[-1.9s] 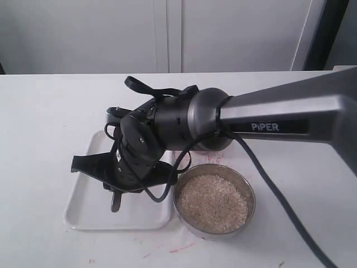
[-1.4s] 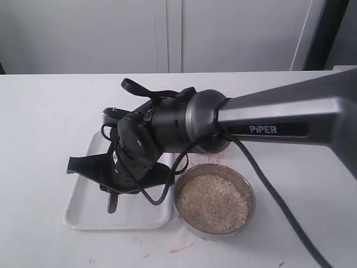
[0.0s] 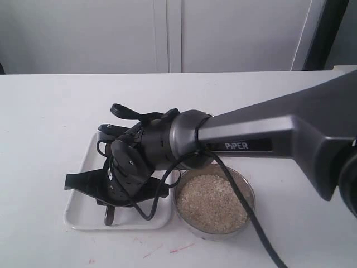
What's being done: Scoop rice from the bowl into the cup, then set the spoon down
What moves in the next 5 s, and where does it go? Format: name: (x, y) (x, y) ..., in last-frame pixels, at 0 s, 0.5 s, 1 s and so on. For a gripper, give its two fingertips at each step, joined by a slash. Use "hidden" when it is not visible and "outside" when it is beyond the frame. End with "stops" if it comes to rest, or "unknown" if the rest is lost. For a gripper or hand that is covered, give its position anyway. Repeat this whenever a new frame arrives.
brown wooden spoon: (109, 182) (109, 182) (109, 181) (101, 177) stops
robot's right gripper: (105, 201)/(115, 202) (105, 201)/(115, 202) (104, 200)/(114, 201) (101, 199)/(117, 200) (95, 194)/(116, 196) (86, 164)/(100, 166) (81, 120)/(81, 120) (74, 36)/(74, 36) outside (240, 16)/(241, 16) outside

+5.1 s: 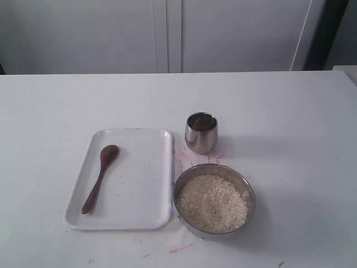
robot's right gripper: outside outside (323, 239)/(323, 238) (301, 261)/(301, 261) (299, 265)/(299, 265) (301, 259)/(301, 259) (327, 215)/(327, 215) outside outside outside outside

